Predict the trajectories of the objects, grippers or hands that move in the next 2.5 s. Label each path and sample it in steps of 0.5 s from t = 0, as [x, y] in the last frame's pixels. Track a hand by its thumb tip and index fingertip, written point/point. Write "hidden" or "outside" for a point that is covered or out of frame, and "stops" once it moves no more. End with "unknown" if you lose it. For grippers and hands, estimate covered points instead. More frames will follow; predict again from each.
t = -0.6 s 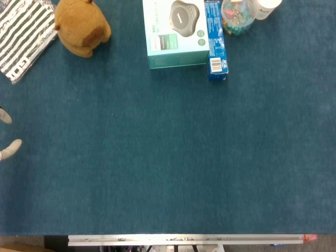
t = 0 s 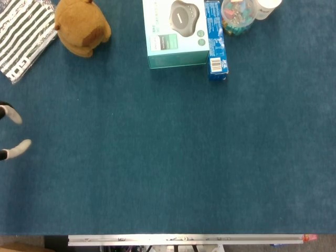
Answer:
robot hand: [29, 141]/[20, 122] [75, 145]/[58, 133] [99, 132]/[81, 145] [110, 130]/[101, 162] [118, 134]/[108, 167] [115, 131]/[106, 165]

